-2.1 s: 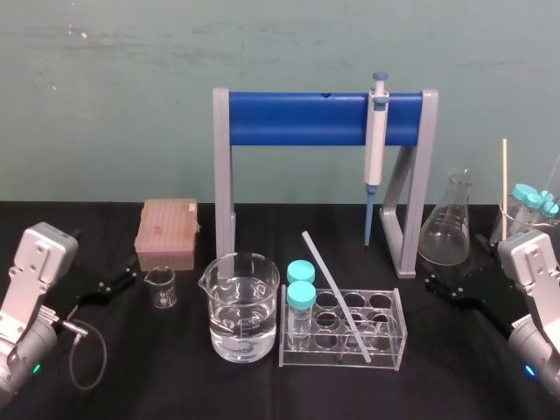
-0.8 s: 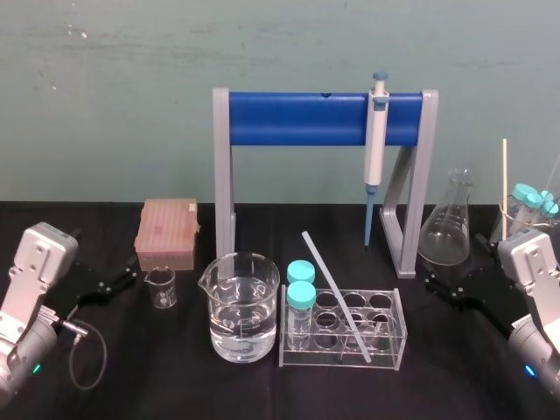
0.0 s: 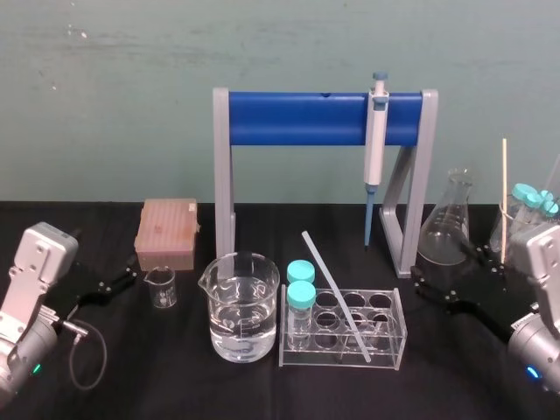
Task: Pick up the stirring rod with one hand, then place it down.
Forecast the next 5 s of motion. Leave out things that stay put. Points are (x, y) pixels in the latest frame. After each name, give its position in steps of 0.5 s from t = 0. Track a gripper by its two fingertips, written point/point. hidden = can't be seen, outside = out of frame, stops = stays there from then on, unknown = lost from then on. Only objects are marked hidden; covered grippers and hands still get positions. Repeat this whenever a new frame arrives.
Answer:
translucent white stirring rod: (337, 297) (337, 297) (337, 297) (337, 297) (337, 297) (337, 297) (337, 297) (337, 293) (338, 286) (352, 255) (380, 198)
robot's right gripper: (411, 268)/(457, 244) (355, 282)/(392, 251) (314, 277)/(348, 242) (287, 259)/(321, 229) (281, 259)/(315, 230) (280, 260)/(315, 231) (285, 255)/(309, 234) (295, 248)/(304, 241) (301, 240)/(305, 238) (332, 198)/(335, 195) (369, 134)/(373, 131)

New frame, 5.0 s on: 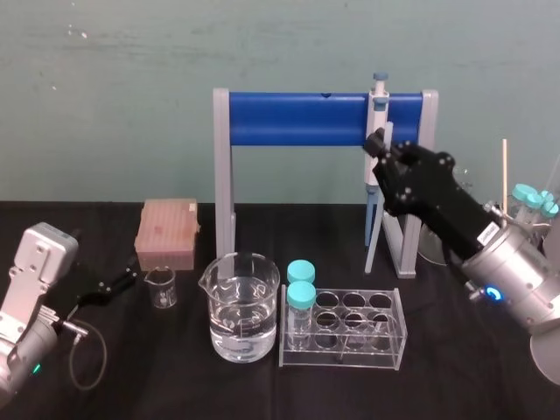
translucent white stirring rod: (380, 198) (387, 191) (386, 194) (382, 195) (380, 197) (379, 200) (376, 215) (368, 239) (357, 261) (348, 282) (350, 290)
robot's right gripper: (369, 134)/(373, 131) (375, 127)/(379, 124) (373, 131)/(377, 128) (369, 132)/(373, 129) (366, 134)/(370, 131) (365, 137)/(369, 134) (361, 147)/(365, 144) (355, 189)/(358, 186) (336, 204)/(339, 201) (324, 229)/(328, 226) (323, 236)/(326, 234)

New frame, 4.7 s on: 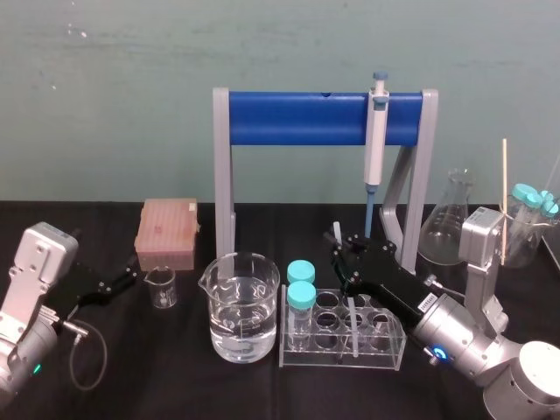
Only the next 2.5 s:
robot's right gripper: (323, 235)/(326, 232) (323, 236)/(326, 233) (312, 239)/(331, 226) (313, 249)/(348, 224) (409, 249)/(457, 233) (438, 270)/(488, 260)

